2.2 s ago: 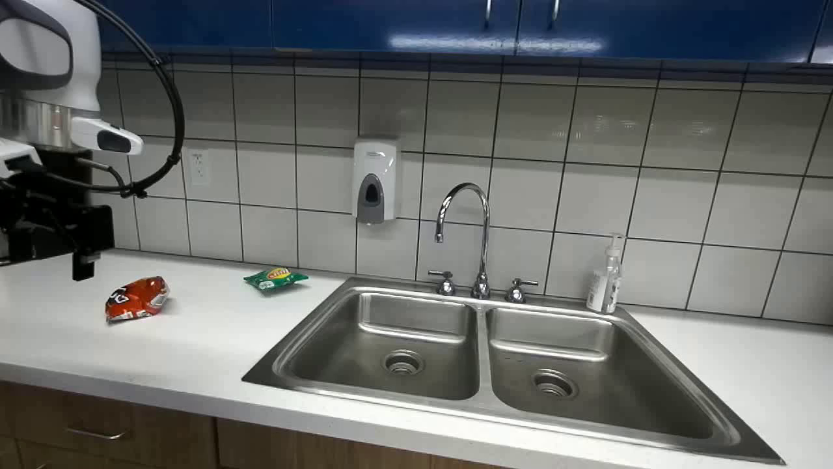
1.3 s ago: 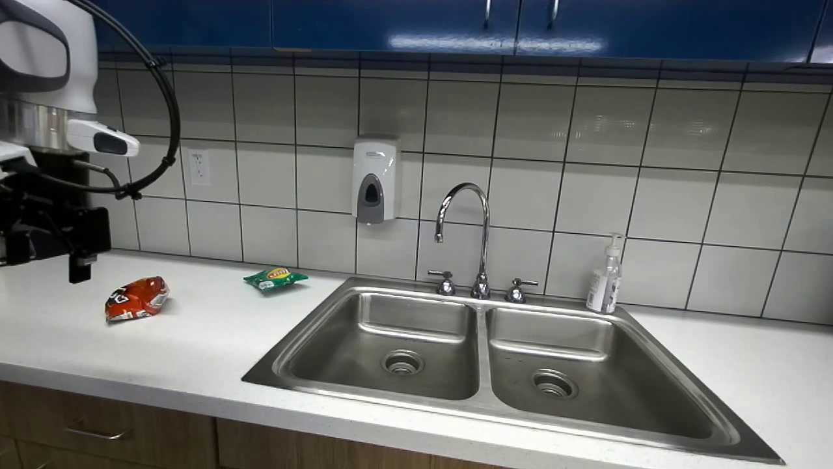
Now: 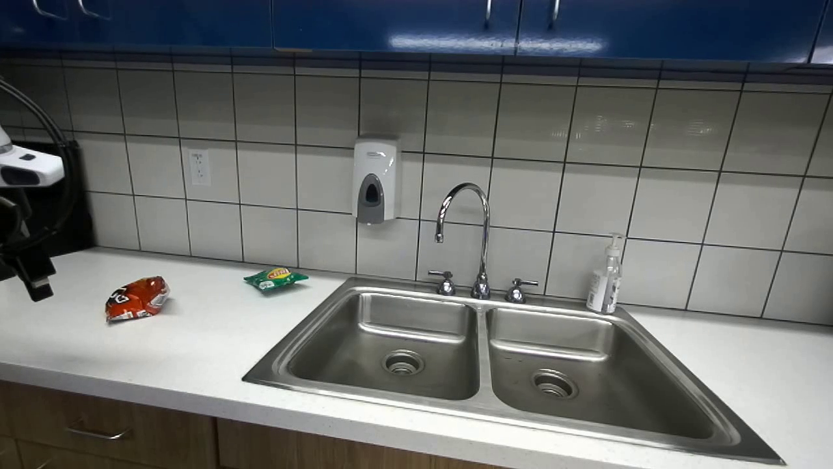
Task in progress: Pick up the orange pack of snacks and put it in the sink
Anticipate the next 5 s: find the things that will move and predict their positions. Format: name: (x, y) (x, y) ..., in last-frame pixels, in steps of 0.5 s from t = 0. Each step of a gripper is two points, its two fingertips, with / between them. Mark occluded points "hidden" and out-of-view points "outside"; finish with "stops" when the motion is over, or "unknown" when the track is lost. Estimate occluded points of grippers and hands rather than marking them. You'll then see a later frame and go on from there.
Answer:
gripper: (44, 295)/(5, 278) (76, 291)/(42, 276) (87, 282)/(57, 268) (98, 285)/(76, 274) (98, 290)/(81, 281) (126, 294)/(113, 286) (135, 292)/(124, 284) (134, 288)/(123, 279) (145, 291)/(135, 282) (147, 293)/(141, 288) (147, 293)/(147, 292)

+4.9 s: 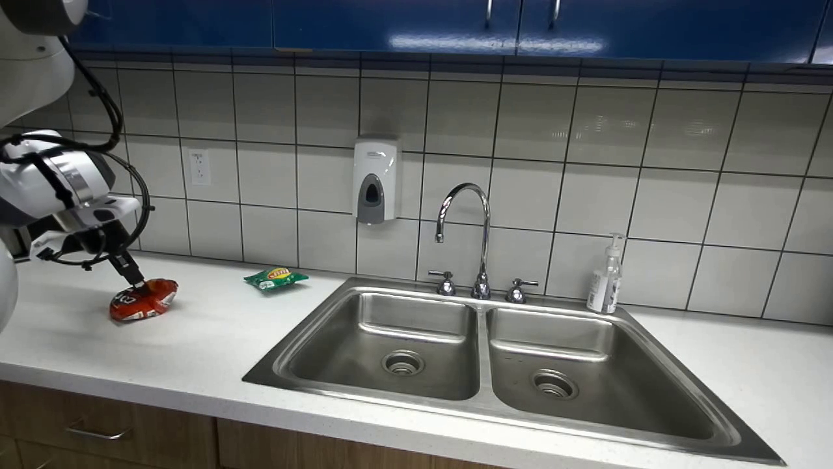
orange snack bag: (144, 300) (144, 298) (149, 281) (156, 257) (176, 249) (222, 259) (269, 268) (314, 274) (336, 294) (358, 315) (374, 338)
gripper: (147, 293)/(145, 292) (147, 291)/(147, 291) (147, 270)/(147, 270) (151, 240)/(150, 240) (178, 240)/(178, 240) (222, 250)/(222, 250) (271, 258)/(271, 258) (317, 265)/(317, 265) (345, 281)/(345, 281) (364, 301)/(364, 301) (379, 330)/(379, 329)

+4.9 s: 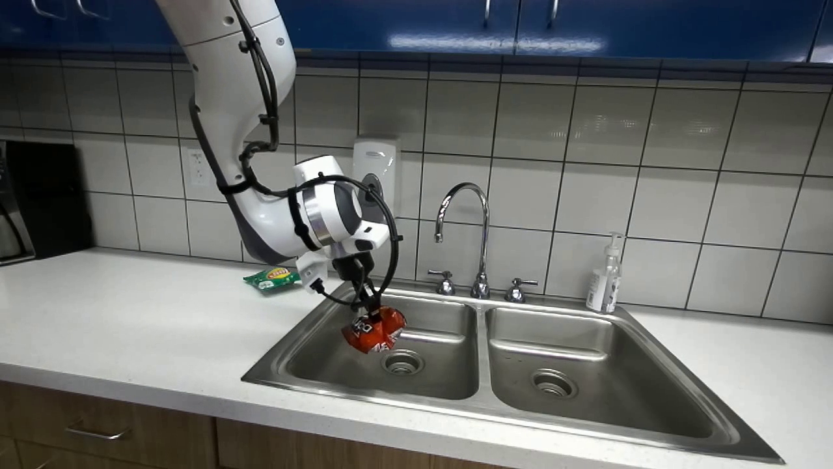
orange snack bag: (374, 330) (375, 359) (374, 373) (377, 374) (380, 374) stops
gripper: (376, 321)/(376, 321) (378, 351)/(378, 351) (375, 367)/(375, 366) (383, 370)/(383, 370) (388, 373)/(382, 366) (397, 370)/(383, 353) (406, 354)/(389, 336) (397, 329)/(380, 313) (375, 308)/(356, 291) (340, 287)/(317, 270) (291, 268)/(261, 251)

